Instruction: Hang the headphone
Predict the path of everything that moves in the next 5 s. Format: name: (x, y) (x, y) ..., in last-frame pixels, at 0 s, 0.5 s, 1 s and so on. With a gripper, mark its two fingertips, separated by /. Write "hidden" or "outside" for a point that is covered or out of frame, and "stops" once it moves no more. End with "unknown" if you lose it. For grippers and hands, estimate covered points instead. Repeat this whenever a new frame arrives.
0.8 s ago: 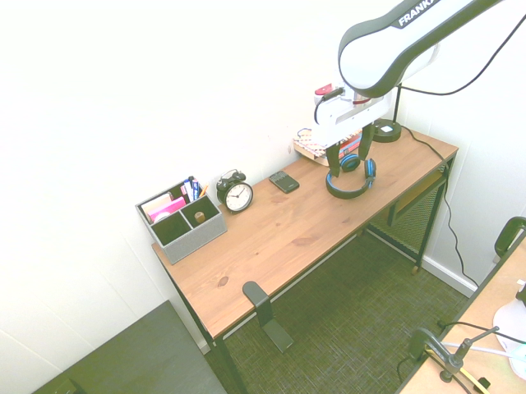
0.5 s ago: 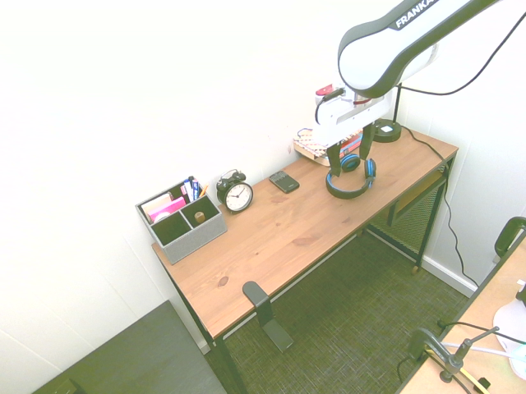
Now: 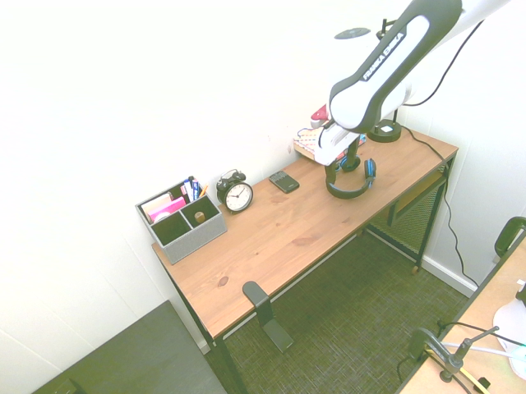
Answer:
black and blue headphones: (351, 176) (351, 176) (351, 176) (351, 176) (350, 175) (355, 151) (353, 175) (339, 255) (328, 322) (307, 343) (299, 342)
robot gripper: (332, 184)/(350, 167) (327, 196)/(342, 177) (326, 203)/(342, 185) (327, 204)/(338, 189) (331, 196)/(337, 189) (337, 167)/(341, 165) (328, 197)/(334, 194) (301, 283)/(307, 278) (291, 338)/(298, 333) (273, 354)/(280, 349) (267, 348)/(274, 343)

